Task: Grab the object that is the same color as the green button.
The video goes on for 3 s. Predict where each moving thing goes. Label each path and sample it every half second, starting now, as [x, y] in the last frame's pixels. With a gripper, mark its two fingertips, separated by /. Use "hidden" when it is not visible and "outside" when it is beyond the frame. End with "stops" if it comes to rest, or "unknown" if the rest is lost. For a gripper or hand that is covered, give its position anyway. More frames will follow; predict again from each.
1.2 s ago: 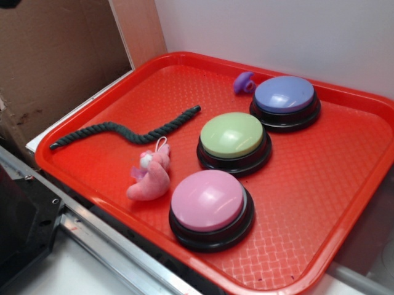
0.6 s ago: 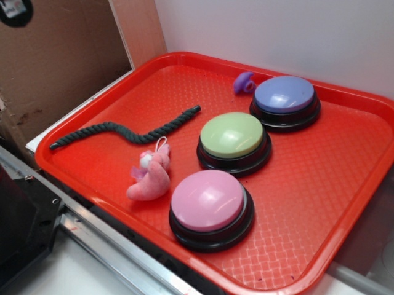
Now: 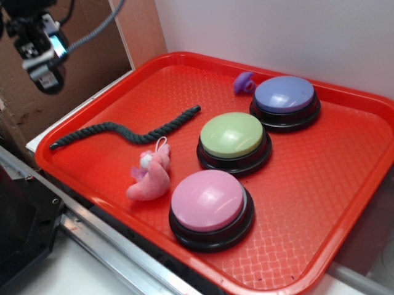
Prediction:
dark green rope: [126, 131] [126, 131] [126, 131] [127, 131] [119, 115] [108, 95] [98, 74]
robot's right gripper: [70, 61]/[68, 83] [122, 104]/[113, 131] [135, 118]/[125, 146] [138, 125]/[131, 145] [136, 131]/[133, 141] [130, 131]/[129, 139] [109, 62]/[113, 66]

